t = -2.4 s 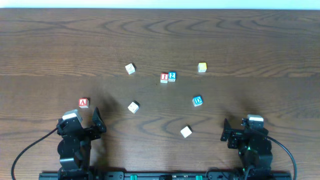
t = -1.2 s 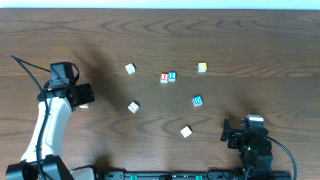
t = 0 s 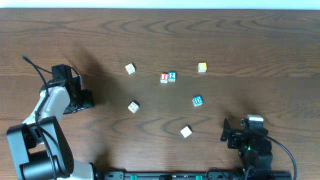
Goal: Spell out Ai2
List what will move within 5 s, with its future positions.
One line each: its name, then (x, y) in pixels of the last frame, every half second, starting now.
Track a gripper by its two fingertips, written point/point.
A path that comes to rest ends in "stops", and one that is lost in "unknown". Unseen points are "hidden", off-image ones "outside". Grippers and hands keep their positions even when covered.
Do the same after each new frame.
left gripper: (75, 105)/(91, 102) (78, 104)/(89, 102) (78, 104)/(88, 102) (79, 97)/(88, 95) (88, 71)/(97, 70) (123, 70)/(131, 71) (140, 70)/(148, 72) (145, 72)/(153, 73) (150, 74)/(158, 75) (152, 74)/(160, 75) (152, 74)/(161, 75)

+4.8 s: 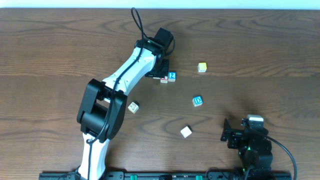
left gripper: (153, 74)/(161, 75) (152, 74)/(161, 75) (152, 75)/(160, 76) (151, 78)/(159, 79) (150, 78)/(160, 79) (148, 77)/(159, 78) (147, 73)/(156, 74) (146, 74)/(154, 75) stops

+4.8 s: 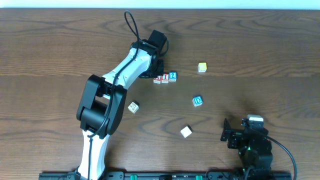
left gripper: (149, 76)/(154, 76) (145, 73)/(150, 74) (131, 54)/(136, 55) (115, 57)/(121, 58) (72, 84)/(89, 78) (54, 107)/(84, 100) (64, 112)/(93, 106) (71, 112)/(98, 106) stops

